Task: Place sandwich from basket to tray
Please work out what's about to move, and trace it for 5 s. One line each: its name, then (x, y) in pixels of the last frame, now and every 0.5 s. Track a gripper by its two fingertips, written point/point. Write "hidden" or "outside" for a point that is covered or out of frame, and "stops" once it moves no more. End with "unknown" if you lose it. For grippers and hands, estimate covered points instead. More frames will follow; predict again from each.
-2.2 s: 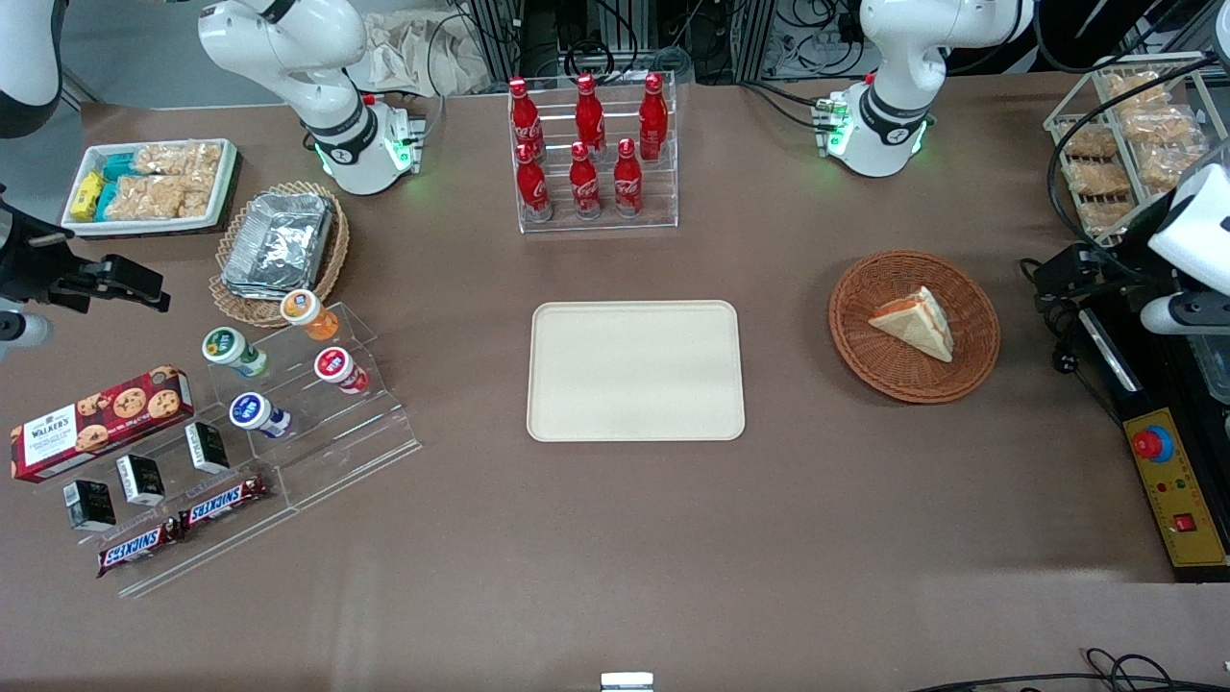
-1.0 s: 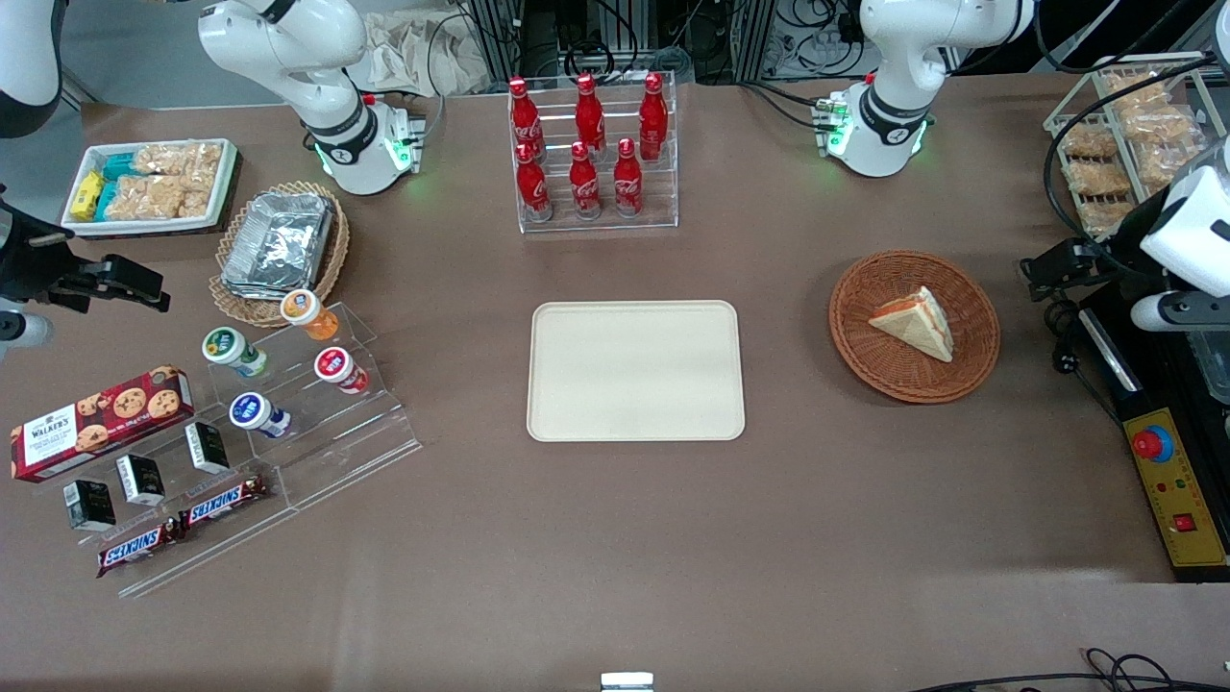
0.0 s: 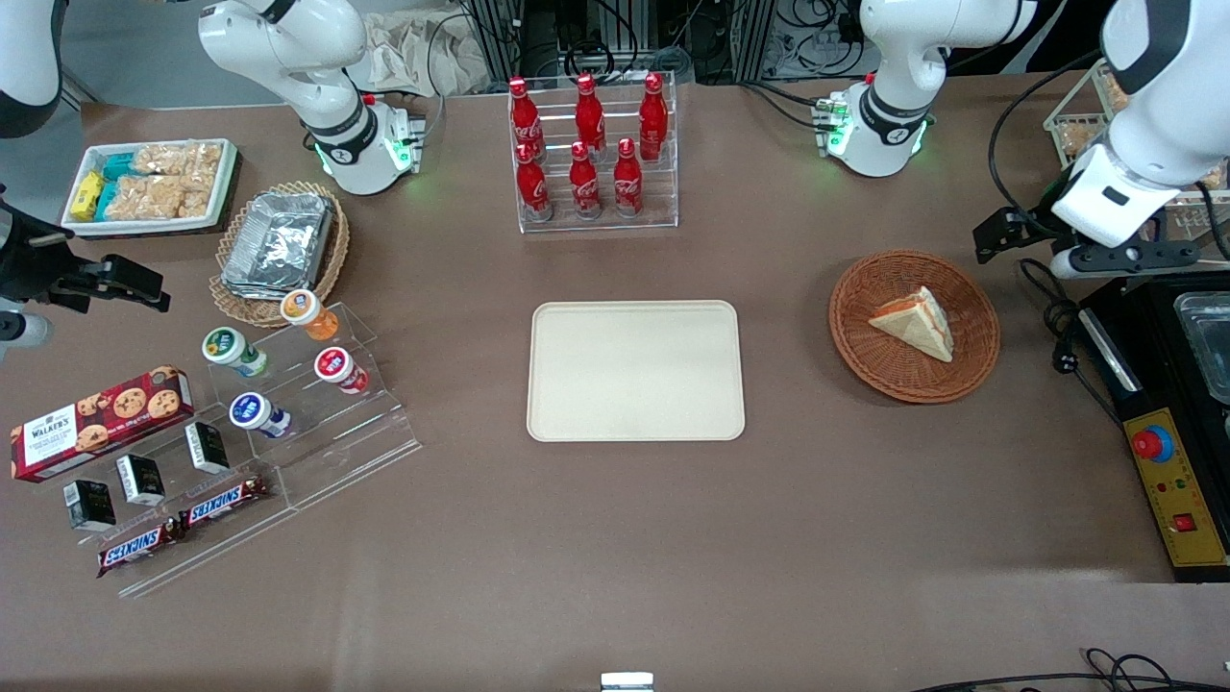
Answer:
triangular sandwich: (917, 323) (917, 323) (917, 323) (917, 323) (917, 323) (917, 323) (917, 323) (917, 323) (931, 315) (945, 308) (959, 300)
gripper: (982, 258)/(1050, 254) (963, 262)/(1026, 255) (944, 277)/(1001, 266) (925, 291)/(972, 268) (914, 318)/(945, 286) (922, 331)/(937, 289) (911, 335)/(925, 293) (910, 331)/(919, 305) (914, 324)/(918, 311) (930, 305)/(937, 291) (953, 290)/(964, 277)

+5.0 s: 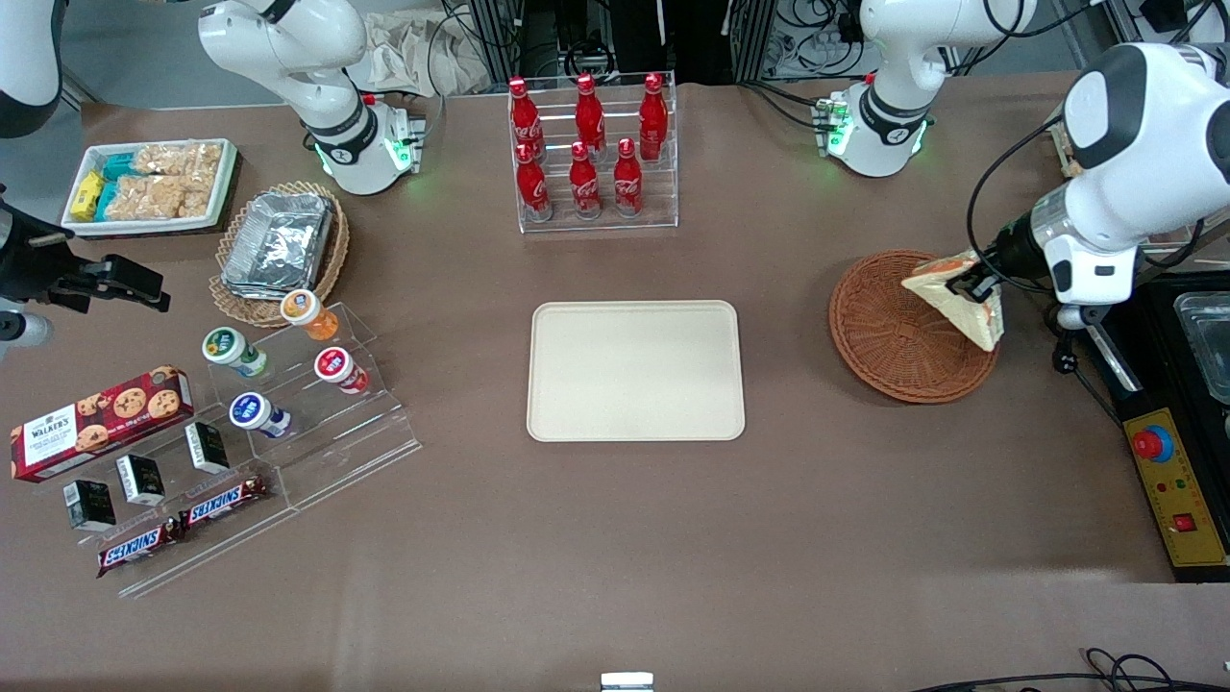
triangular sandwich: (959, 300) (858, 317) (807, 332) (765, 346) (723, 361) stops
gripper: (953, 290)/(964, 277) (851, 298)/(867, 290) (757, 323)/(775, 318) (713, 343)/(730, 340) (706, 346)/(723, 343) (706, 345)/(724, 342) (706, 347)/(728, 343) (694, 353)/(744, 345) (729, 336)/(786, 328) (860, 317)/(925, 315) (962, 317)/(1033, 317)

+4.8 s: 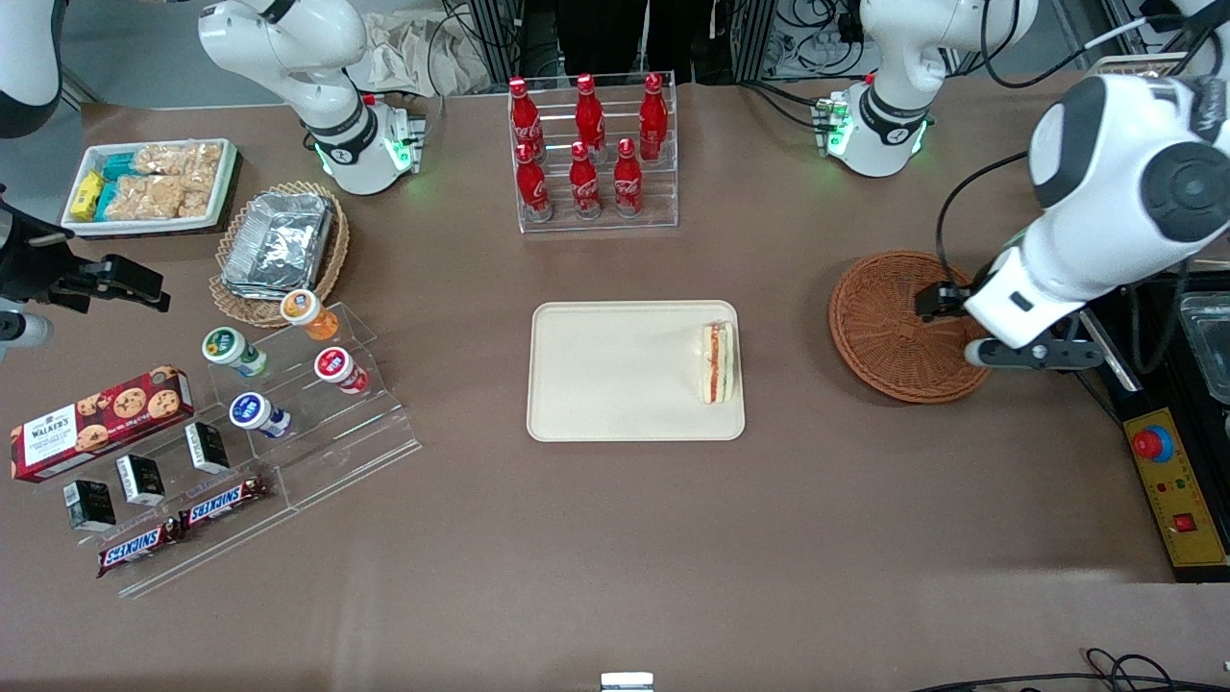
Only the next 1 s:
gripper: (926, 316)/(994, 316) (1008, 315)/(1085, 313) (1022, 313)/(1102, 311)

